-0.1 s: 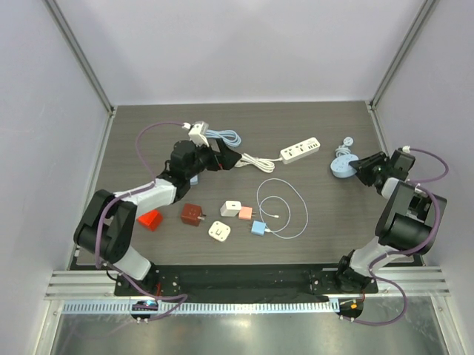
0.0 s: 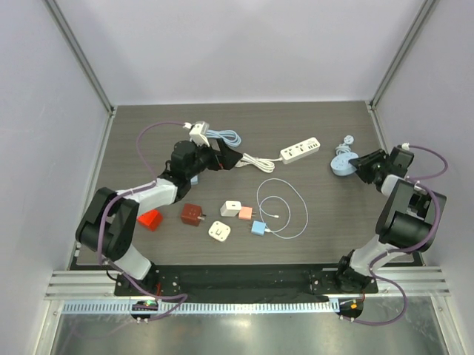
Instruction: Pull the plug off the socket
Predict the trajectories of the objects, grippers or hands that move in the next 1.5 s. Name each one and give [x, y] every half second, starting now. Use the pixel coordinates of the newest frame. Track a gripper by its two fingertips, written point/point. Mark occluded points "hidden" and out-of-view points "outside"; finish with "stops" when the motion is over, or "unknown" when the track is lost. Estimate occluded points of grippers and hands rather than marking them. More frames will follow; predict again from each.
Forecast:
robot's left gripper: [223, 153]/[241, 154] [229, 153]/[245, 154] [237, 161]/[255, 164] [210, 191]/[228, 192]
robot's right gripper: [351, 162]/[354, 168] [339, 163]/[357, 180] [303, 188]/[324, 197] [300, 185]/[320, 194]

